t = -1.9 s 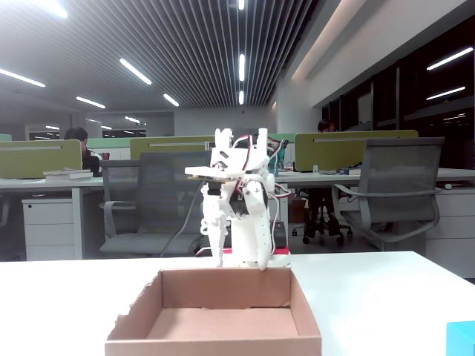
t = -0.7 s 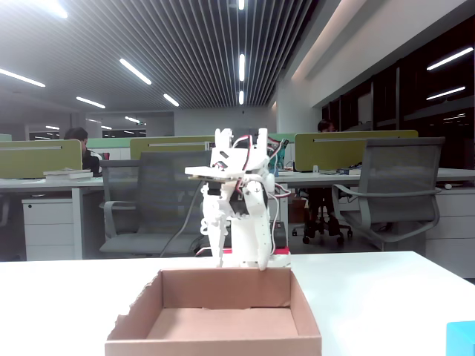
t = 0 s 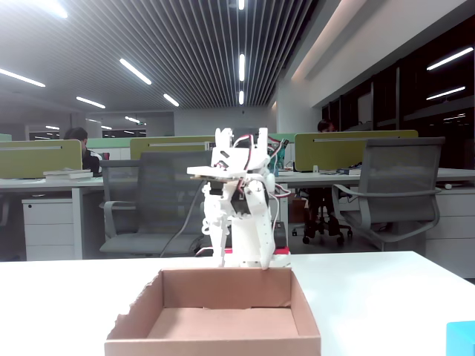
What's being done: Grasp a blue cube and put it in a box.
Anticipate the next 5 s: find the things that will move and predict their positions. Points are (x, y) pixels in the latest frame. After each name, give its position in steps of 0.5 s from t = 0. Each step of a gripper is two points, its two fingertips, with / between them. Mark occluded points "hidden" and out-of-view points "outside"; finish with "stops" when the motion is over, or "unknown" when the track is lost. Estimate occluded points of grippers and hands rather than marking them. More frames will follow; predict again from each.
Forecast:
blue cube: (471, 346) (471, 346) (471, 346) (471, 346) (471, 346) (471, 346) (470, 346) (469, 346) (468, 346) (468, 346) (464, 328)
gripper: (246, 278)/(254, 278) (255, 256)/(263, 255) (307, 188)/(319, 185) (379, 194)/(406, 188) (439, 263)/outside (444, 313)/outside (449, 342)/outside (465, 349)/outside (474, 351)/outside (474, 351)/outside (473, 348)/(474, 348)

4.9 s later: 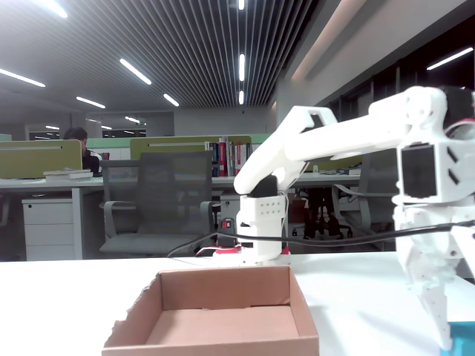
blue cube: (468, 346) (450, 257) (351, 261) (251, 265) (213, 289) (216, 318) (218, 318) stops
gripper: (474, 351)/outside (442, 252)/(444, 252) (312, 213)/(313, 213) (227, 232)/(227, 232) (210, 280)/(210, 280) (220, 316)/(220, 316) (225, 319)/(226, 320) (226, 318)/(232, 327) (220, 278)/(226, 283) (214, 238)/(219, 238) (215, 206)/(222, 201)

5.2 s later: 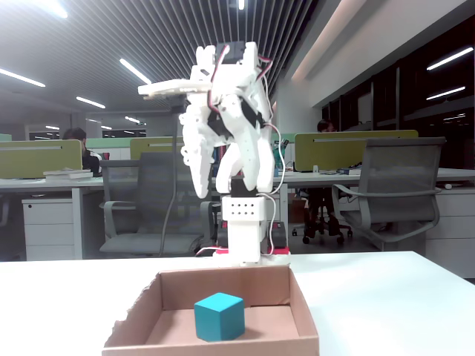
gripper: (214, 200)/(222, 195) (215, 206)/(224, 200) (227, 217)/(235, 213) (231, 233)/(238, 229) (239, 263)/(244, 261) (242, 274)/(245, 273) (245, 277)/(250, 276) stops

